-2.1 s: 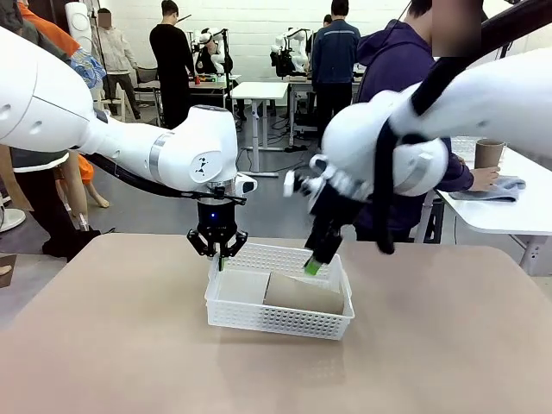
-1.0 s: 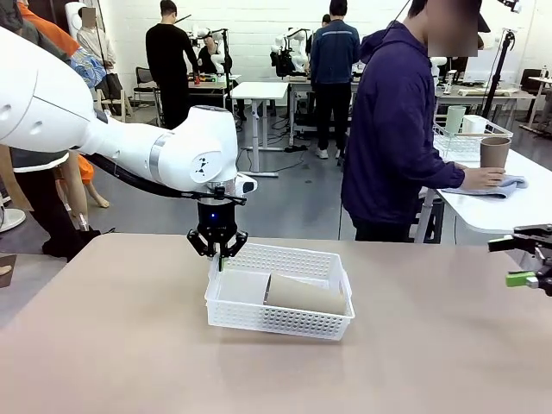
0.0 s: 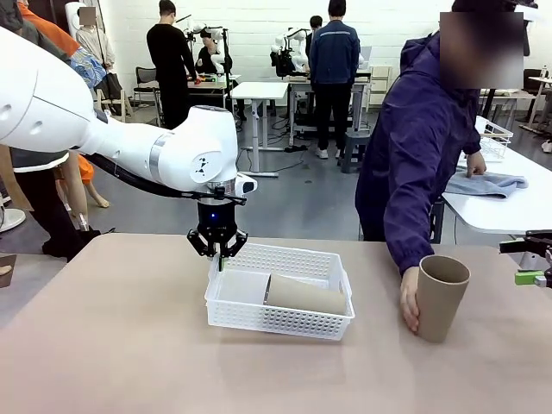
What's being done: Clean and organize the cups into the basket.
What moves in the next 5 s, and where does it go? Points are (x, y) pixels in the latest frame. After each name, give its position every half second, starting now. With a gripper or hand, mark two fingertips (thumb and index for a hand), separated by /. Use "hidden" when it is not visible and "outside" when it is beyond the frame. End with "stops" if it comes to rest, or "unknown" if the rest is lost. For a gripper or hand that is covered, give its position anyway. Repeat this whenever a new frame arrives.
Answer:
brown cup: (442, 298) (442, 300) (442, 300) (442, 300) (442, 300) (442, 300) (437, 299) (434, 299) (432, 298) (432, 293) (460, 200)
light green cup: hidden hidden (455, 122) (455, 122) hidden hidden (474, 104) (475, 124) (470, 124) (473, 133) hidden
blue cloth: (484, 184) (483, 183) (483, 184) (489, 159) (490, 139) (488, 118) (490, 120) (490, 142) (486, 140) (487, 148) (487, 128)
hand on the right: (424, 283)/(418, 314) (432, 256)/(414, 281) (494, 185)/(497, 196) (500, 142)/(507, 148) (496, 130)/(506, 134) (489, 115)/(501, 115) (487, 116)/(500, 113) (484, 130)/(497, 131) (485, 123)/(498, 126) (486, 131)/(500, 134) (485, 119)/(498, 123)
hand on the left: (469, 176)/(479, 175) (474, 177)/(483, 175) (461, 160)/(468, 160) outside outside outside (466, 94)/(467, 102) (471, 114)/(481, 113) outside (463, 127)/(473, 123) outside
robot's right gripper: (499, 248)/(511, 275) (499, 248)/(512, 275) (499, 248)/(512, 275) (481, 285)/(497, 312) (464, 302)/(481, 328) (448, 297)/(463, 321) (428, 295)/(444, 319) (415, 297)/(432, 321) (407, 302)/(418, 318) (409, 296)/(417, 308) (431, 207)/(442, 224)

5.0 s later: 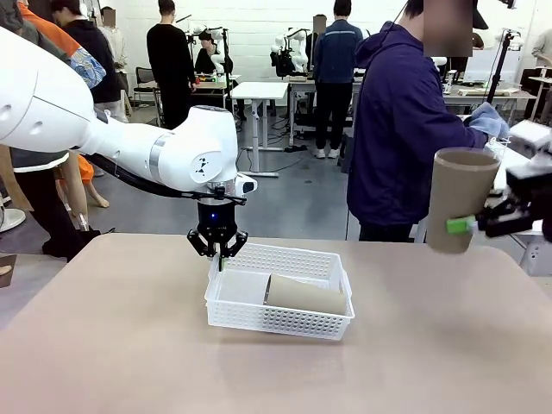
brown cup: (460, 200) (463, 191) (431, 181) (359, 201) (313, 230) (304, 251) (302, 263) (298, 273) (297, 278) stops
blue cloth: (487, 128) (498, 138) hidden (487, 125) hidden (467, 166) hidden hidden hidden hidden (477, 147)
hand on the left: outside (466, 132)/(481, 128) outside outside outside outside outside outside outside outside (471, 117)/(486, 103)
robot's right gripper: (431, 207)/(442, 224) (436, 196)/(444, 212) (429, 200)/(442, 221) (350, 207)/(360, 223) (310, 241)/(315, 256) (308, 259)/(311, 274) (304, 274)/(307, 289) (303, 271)/(307, 287) (304, 262)/(308, 279) (360, 202)/(369, 227) (456, 216)/(476, 248)

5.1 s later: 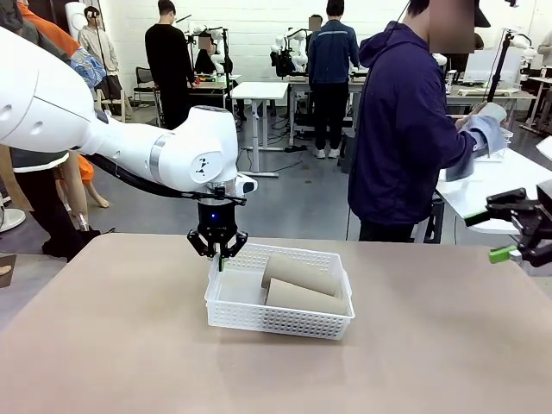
light green cup: (486, 120) (481, 116) (478, 135) (480, 171) (447, 245) (451, 291) (452, 300) stops
blue cloth: (477, 147) (489, 164) (498, 185) (499, 190) (499, 190) (499, 190) (499, 190) (501, 190) (495, 181) (487, 170) (502, 134)
hand on the right: (481, 125)/(495, 131) (497, 151)/(512, 158) (484, 159)/(491, 165) (473, 183)/(485, 191) (432, 244)/(435, 266) (431, 286)/(430, 314) (438, 248)/(432, 266) (467, 191)/(468, 199) (494, 167)/(499, 173) (520, 151)/(526, 158) (539, 129)/(545, 135)
hand on the left: (471, 117)/(486, 103) (467, 114)/(478, 98) (465, 132)/(476, 115) (468, 153)/(484, 143) (470, 167)/(483, 162) (477, 167)/(490, 161) (472, 169)/(486, 170) (476, 175)/(493, 172) (478, 157)/(491, 153) (477, 134)/(487, 129) (485, 111)/(492, 104)
robot's right gripper: (466, 224)/(486, 255) (492, 235)/(510, 263) (500, 240)/(516, 267) (499, 241)/(515, 267) (499, 241)/(515, 267) (499, 241)/(515, 267) (495, 246)/(511, 272) (475, 289)/(491, 314) (463, 297)/(480, 324) (449, 296)/(467, 323) (431, 299)/(451, 326)

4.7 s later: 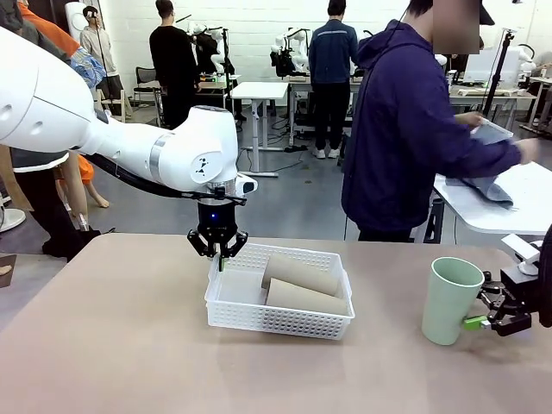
light green cup: (452, 300) (450, 300) (449, 298) (456, 259) (464, 203) (465, 199) (419, 184) (352, 188) (314, 228) (307, 251) (306, 261)
blue cloth: (484, 166) (514, 112) (499, 191) (487, 193) hidden hidden hidden (485, 185) (486, 187) stops
hand on the right: (530, 145)/(536, 152) (545, 119)/(550, 123) (508, 185)/(507, 197) (525, 194)/(524, 207) outside outside outside (501, 168)/(504, 175) (519, 176)/(525, 183) (509, 180)/(521, 188) (502, 188)/(513, 196)
hand on the left: (477, 124)/(485, 120) (490, 102)/(498, 94) (454, 151)/(459, 148) outside outside outside outside (449, 163)/(456, 161) outside (488, 179)/(505, 177) (469, 174)/(484, 173)
robot's right gripper: (442, 296)/(461, 323) (426, 299)/(446, 326) (425, 311)/(429, 316) (430, 263)/(444, 283) (440, 202)/(450, 218) (441, 203)/(451, 220) (415, 192)/(428, 210) (331, 199)/(342, 212) (307, 242)/(318, 253) (306, 262)/(316, 272) (304, 273)/(314, 282)

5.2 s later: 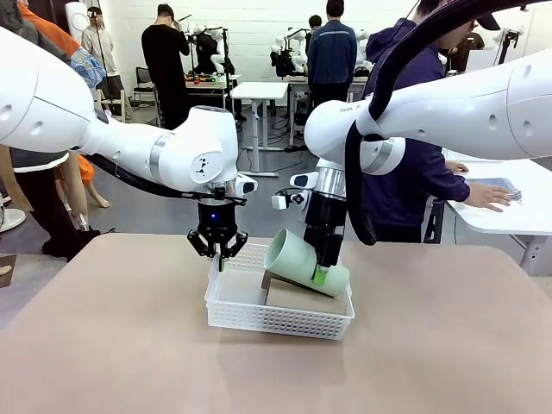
hand on the right: (501, 190)/(511, 197) (506, 191)/(517, 198) (490, 201)/(499, 208) stops
robot's right gripper: (305, 274)/(315, 283) (308, 270)/(319, 280) (317, 238)/(329, 248) (398, 182)/(415, 201) (477, 209)/(499, 236) (482, 209)/(503, 236) (481, 208)/(502, 235) (481, 209)/(502, 235) (497, 214)/(518, 232) outside outside

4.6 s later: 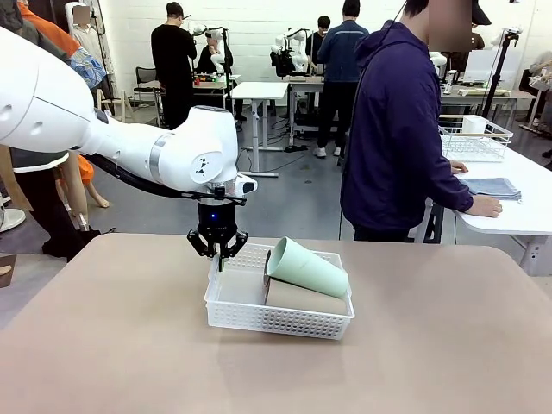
white plastic basket: (279, 292) (279, 292) (266, 294) (233, 299) (171, 290) (132, 280) (121, 278) (116, 279) stops
brown cup: (305, 301) (305, 301) (292, 304) (258, 310) (192, 300) (153, 290) (142, 287) (135, 287) stops
light green cup: (307, 268) (307, 268) (295, 271) (266, 277) (204, 268) (165, 259) (153, 256) (146, 255) stops
robot's left gripper: (221, 270)/(218, 270) (221, 270)/(218, 270) (221, 270)/(218, 270) (200, 277)/(197, 276) (116, 265)/(113, 265) (87, 263)/(85, 262) (84, 261)/(58, 257) (88, 258)/(51, 253) (89, 257)/(51, 252) (89, 255)/(50, 250) (95, 233)/(50, 235)

